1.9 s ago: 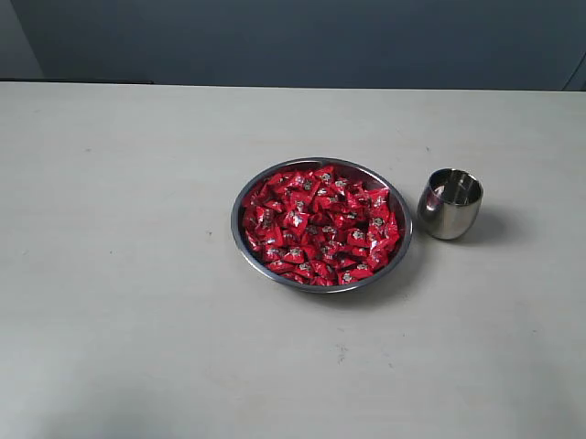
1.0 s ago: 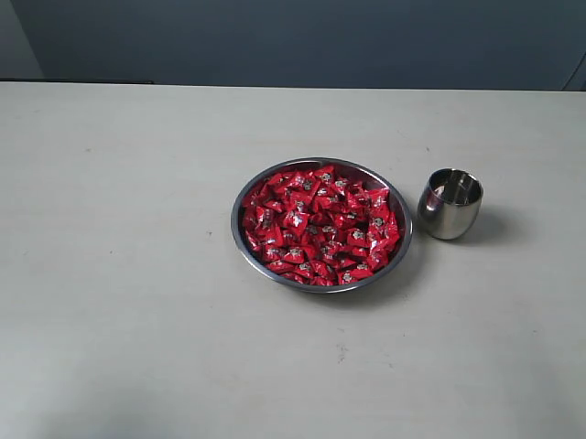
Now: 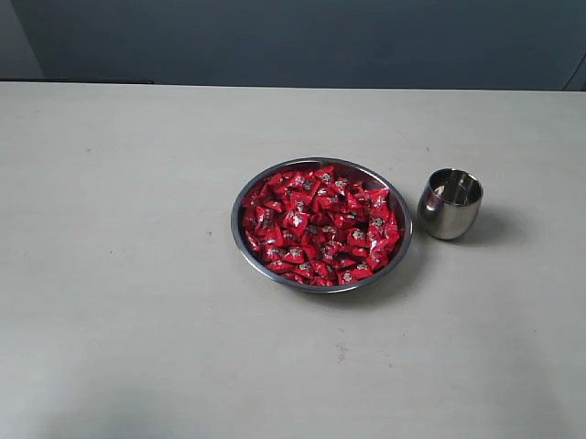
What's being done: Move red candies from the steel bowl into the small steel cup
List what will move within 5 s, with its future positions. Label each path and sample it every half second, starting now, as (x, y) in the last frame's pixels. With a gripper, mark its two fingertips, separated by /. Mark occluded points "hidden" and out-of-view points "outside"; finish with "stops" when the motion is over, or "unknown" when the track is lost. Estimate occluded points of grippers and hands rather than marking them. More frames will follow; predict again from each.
robot's right gripper: outside outside outside outside outside (556, 139)/(556, 139) (481, 190)/(514, 183) (415, 214)/(444, 207) (384, 211)/(408, 201) (362, 202)/(382, 189) (354, 200)/(373, 187)

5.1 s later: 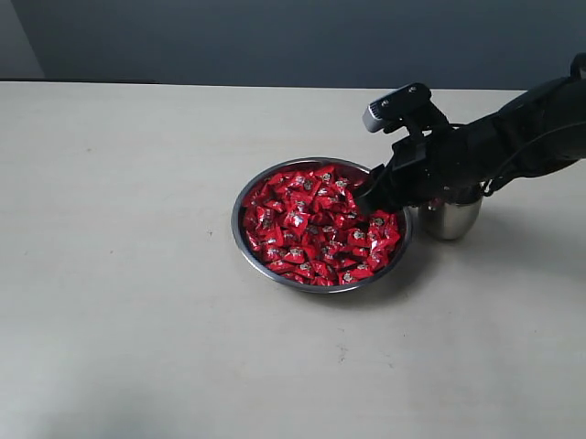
red wrapped candy: (359, 198) (359, 198) (359, 198) (359, 198) (359, 198) (359, 198) (357, 192) (378, 178) (437, 163) (483, 157) (468, 159)
robot's right gripper: (353, 201)/(372, 188) (347, 210)/(366, 198) (349, 216)/(367, 205) (351, 209)/(362, 202) (345, 212)/(364, 201) (349, 217)/(364, 207) (351, 207)/(359, 202) (369, 186)/(377, 180) (433, 177)/(444, 171) (483, 176)/(496, 173) (475, 171)/(487, 167)

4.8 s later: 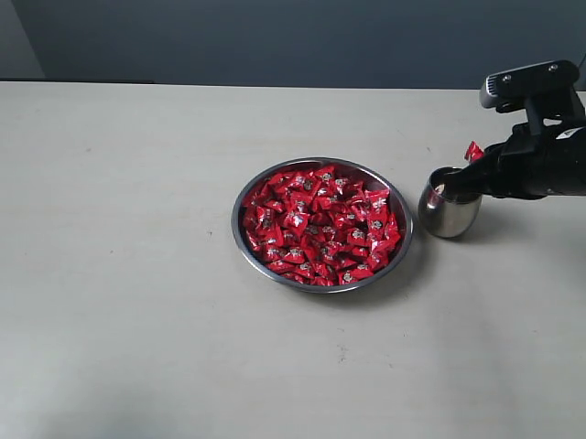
red wrapped candy: (473, 155) (459, 164) (453, 171) hidden hidden hidden hidden hidden hidden hidden hidden
red wrapped candy: (344, 219) (344, 219) (344, 219) (344, 219) (344, 219) (344, 219) (344, 219) (344, 219) hidden hidden (335, 203)
robot's right gripper: (474, 173)/(486, 169) (462, 179)/(474, 176) (456, 186)/(467, 184) (442, 190)/(481, 180) (384, 191)/(413, 174) (339, 211)/(363, 191) (351, 205)/(375, 189) (341, 225)/(363, 208) (331, 231)/(352, 213) (343, 222)/(349, 217) (342, 200)/(342, 200)

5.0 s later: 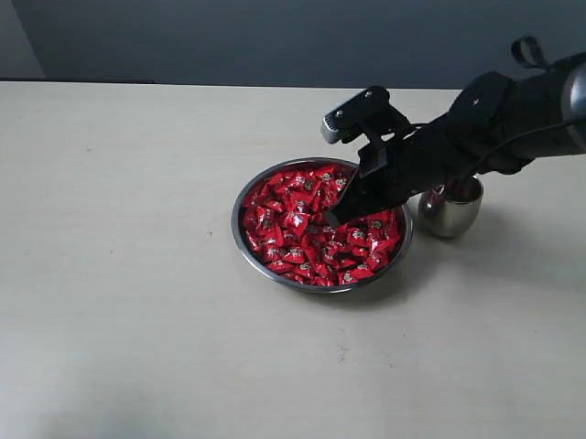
red wrapped candy: (335, 203) (396, 185) (456, 167) hidden hidden hidden hidden hidden hidden hidden hidden
red wrapped candy: (296, 220) (296, 220) (296, 220) (296, 220) (296, 220) (296, 220) (296, 220) (296, 220) hidden (304, 230) (305, 218)
robot's right gripper: (342, 200)/(342, 200) (416, 152)/(416, 152) (471, 173)/(471, 173) (446, 178)/(474, 169) (375, 191)/(400, 175) (314, 222)/(334, 203) (293, 222)/(312, 205) (300, 206)/(300, 206) (285, 225)/(306, 207) (301, 225)/(305, 222) (301, 201)/(301, 201)

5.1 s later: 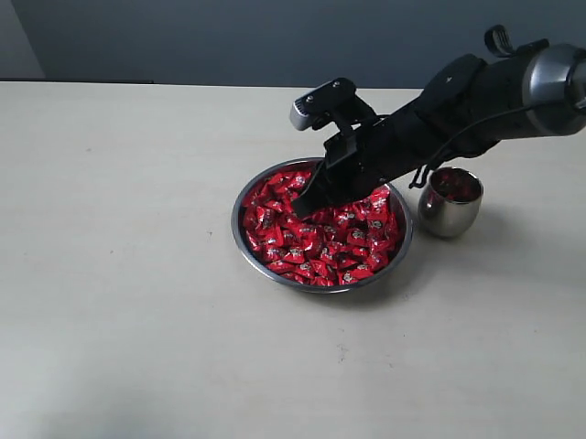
red wrapped candy: (305, 215) (372, 182) (440, 164) (453, 181) hidden hidden hidden hidden hidden hidden hidden
red wrapped candy: hidden hidden (326, 201) (326, 201) (326, 201) (328, 193) (331, 183) (351, 173) (438, 167) (480, 159) hidden
robot's right gripper: (301, 199)/(302, 199) (340, 181)/(340, 181) (450, 142)/(450, 142) (437, 175)/(465, 166) (335, 194)/(357, 176) (326, 209)/(347, 192) (329, 201)/(330, 201) (360, 167)/(361, 166) (438, 165)/(439, 164) (483, 170)/(484, 170) (456, 179)/(456, 179)

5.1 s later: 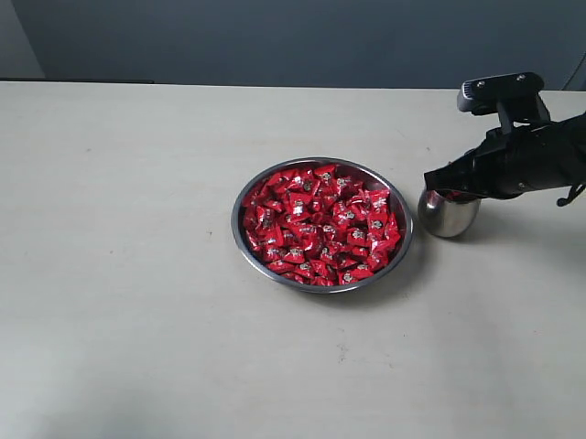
robot's right gripper: (456, 180)/(456, 180) (457, 179)/(458, 178) (431, 175)/(462, 169) (328, 182)/(361, 165) (315, 187)/(345, 169) (327, 197)/(355, 181) (331, 169)/(342, 162) (399, 156)/(414, 149) (453, 164)/(470, 160) (445, 185)/(460, 182) (444, 185)/(463, 181)

